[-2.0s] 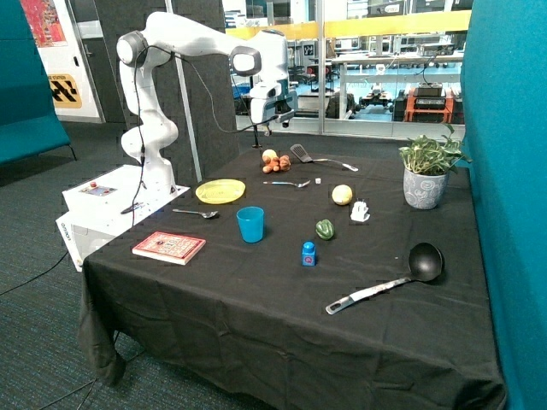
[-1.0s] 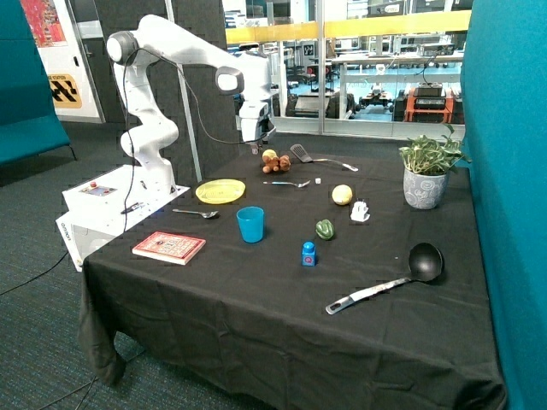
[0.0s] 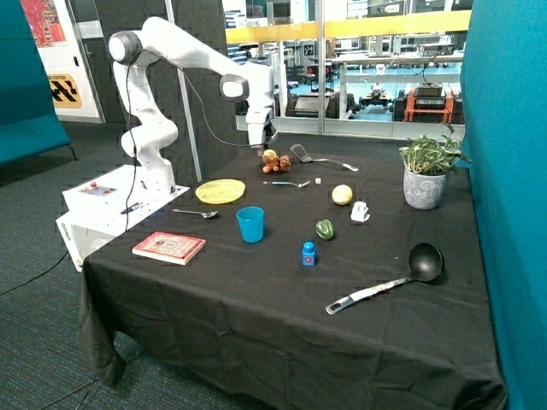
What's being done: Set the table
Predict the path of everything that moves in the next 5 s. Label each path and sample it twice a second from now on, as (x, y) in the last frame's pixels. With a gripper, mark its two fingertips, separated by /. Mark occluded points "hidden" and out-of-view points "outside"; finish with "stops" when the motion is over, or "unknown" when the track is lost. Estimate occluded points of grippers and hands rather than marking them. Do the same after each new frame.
gripper: (262, 155)/(266, 150) (269, 156)/(271, 151) (274, 162)/(277, 157) (279, 168)/(282, 163) (278, 176)/(282, 171) (280, 180)/(284, 174) (281, 182)/(285, 176) (284, 183)/(287, 178) (284, 185)/(288, 179) stops

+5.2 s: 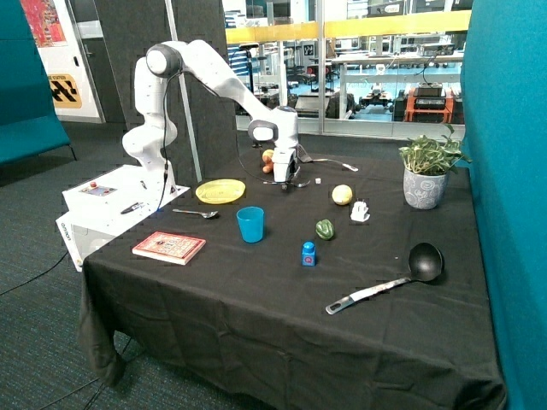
silver fork: (287, 184) (287, 184) (287, 184) (288, 177) (285, 169) (276, 167) (266, 166) (254, 168) (242, 171) (232, 176) (222, 180)
gripper: (286, 188)/(289, 183) (288, 187)/(288, 186) (288, 186)/(288, 186) (289, 179)/(290, 179) (287, 171)/(288, 171) (277, 168)/(278, 167) (266, 168)/(267, 167) (255, 169)/(256, 169) (243, 172)/(243, 172) (232, 177)/(233, 176) (221, 182)/(222, 181)

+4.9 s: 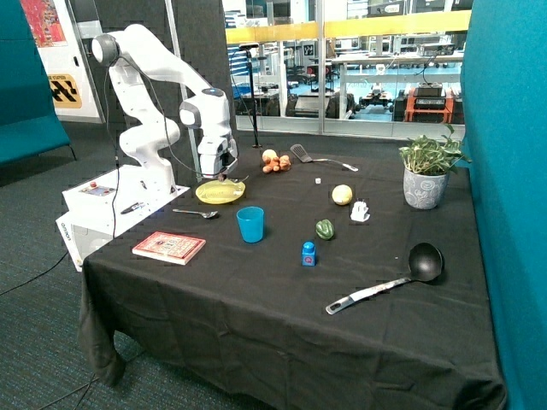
silver fork: (223, 179) (215, 183) (208, 188) (205, 191) (203, 195) (200, 198) (200, 201) (201, 202) stops
gripper: (223, 181)/(224, 180) (216, 185)/(217, 184) (208, 189)/(209, 189) (202, 194)/(203, 193) (203, 196)/(204, 196) (201, 200)/(202, 199) (202, 201)/(203, 200) (203, 203)/(204, 202) stops

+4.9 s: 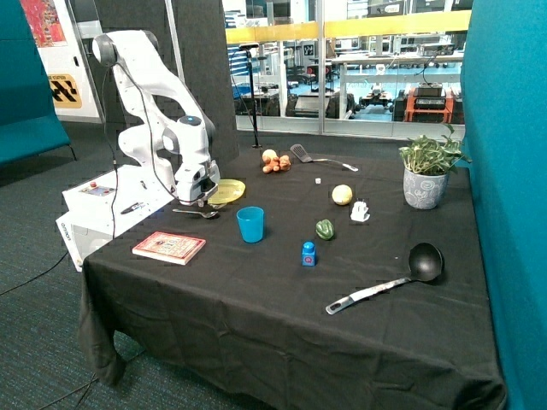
gripper: (204, 205)/(205, 204) (205, 205)/(206, 204) (206, 205)/(207, 204) (205, 206)/(210, 201) (205, 205)/(211, 200) (210, 198)/(216, 192) (229, 185)/(233, 180) (243, 181)/(246, 176) (248, 179)/(252, 174) (247, 181)/(252, 176) (243, 187)/(249, 182)

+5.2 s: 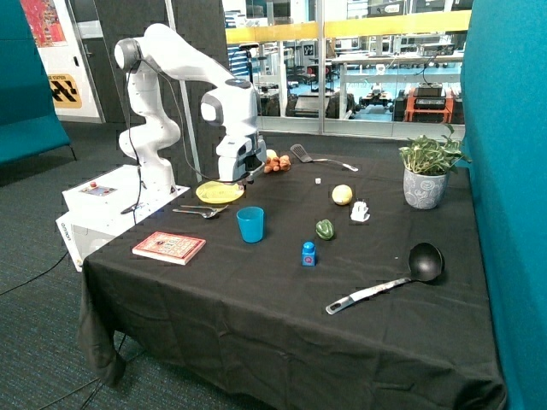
gripper: (244, 188)/(250, 184) (245, 193)/(252, 189) (244, 198)/(252, 194) (250, 204)/(258, 199) (253, 206)/(261, 202) (253, 211)/(261, 206) (255, 214)/(262, 209) (256, 215)/(261, 211) (259, 214)/(260, 214) (260, 213)/(261, 212) (259, 203)/(260, 203)

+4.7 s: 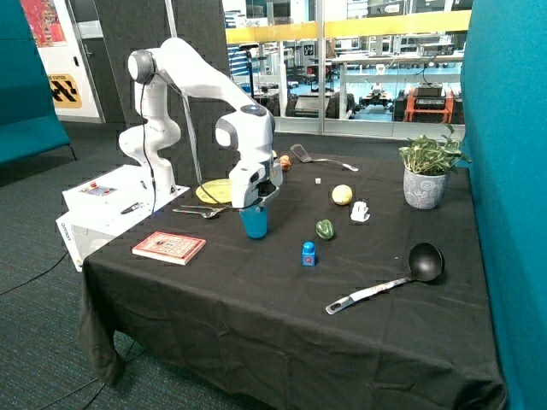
blue plastic cup: (254, 220) (254, 210) (253, 199) (253, 190) (251, 185) (249, 182) (249, 181) (253, 181) (255, 183) stops
gripper: (260, 209)/(260, 208) (258, 197)/(259, 197) (258, 187)/(258, 186) (257, 179)/(257, 179) (256, 174)/(256, 174) (253, 173)/(253, 173) (253, 172)/(253, 172) (257, 173)/(257, 173) (258, 175)/(258, 175) stops

